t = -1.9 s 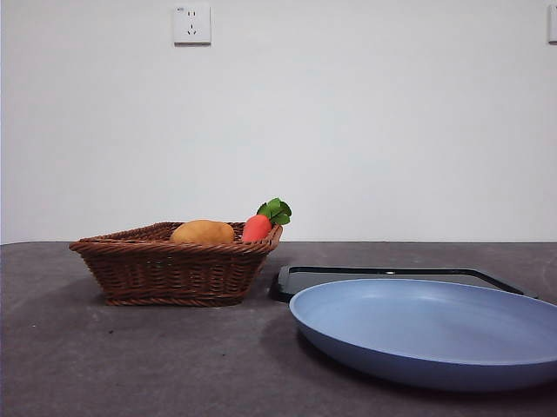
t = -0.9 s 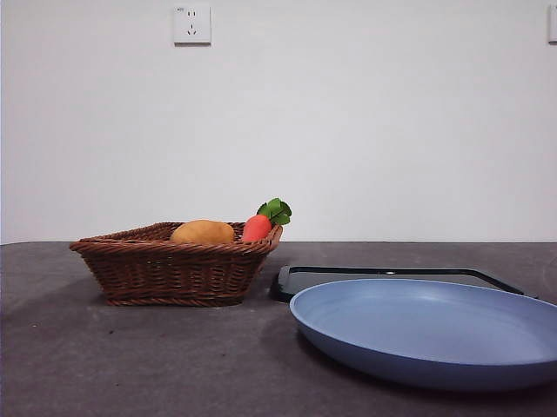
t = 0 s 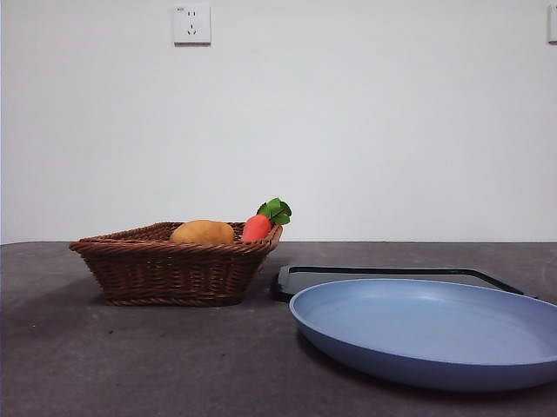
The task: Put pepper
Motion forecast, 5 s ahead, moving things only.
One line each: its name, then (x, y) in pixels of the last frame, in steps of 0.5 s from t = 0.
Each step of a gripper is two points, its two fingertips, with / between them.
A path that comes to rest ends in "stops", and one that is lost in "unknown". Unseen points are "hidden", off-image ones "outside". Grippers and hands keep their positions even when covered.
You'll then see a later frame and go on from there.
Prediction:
blue plate: (437, 333) (437, 333) (437, 333) (437, 333) (428, 333) (448, 219) (476, 136) (481, 123) (481, 123) (469, 141) (415, 176)
green pepper: hidden hidden hidden hidden hidden hidden hidden hidden hidden (200, 142) (280, 135)
left gripper: outside outside outside outside outside (44, 82)/(89, 49) (126, 186)/(170, 175) (144, 271)/(186, 269) (148, 275)/(177, 273) (155, 200)/(184, 202) (235, 146)/(269, 150)
right gripper: outside outside (538, 173)/(555, 174) (499, 296)/(553, 300) (507, 314)/(525, 318) (535, 198)/(544, 202) outside outside outside (553, 136)/(555, 142) (510, 167)/(517, 172)

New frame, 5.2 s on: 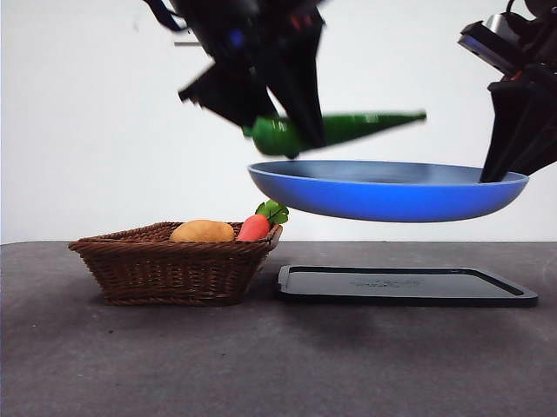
blue plate: (388, 189) (387, 203) (389, 194) (394, 202) (395, 254) (397, 269) stops
green pepper: (328, 130) (335, 186) (342, 176) (366, 188) (377, 245) (380, 260) stops
left gripper: (280, 143)/(317, 148) (286, 192)/(321, 196) (290, 165)/(327, 156) outside outside outside outside outside outside outside outside
right gripper: (484, 185)/(493, 189) (483, 191)/(492, 195) (485, 186)/(495, 190) (481, 201)/(490, 205) (469, 255)/(476, 259) (472, 255)/(483, 259) (483, 145)/(507, 157) outside outside outside outside

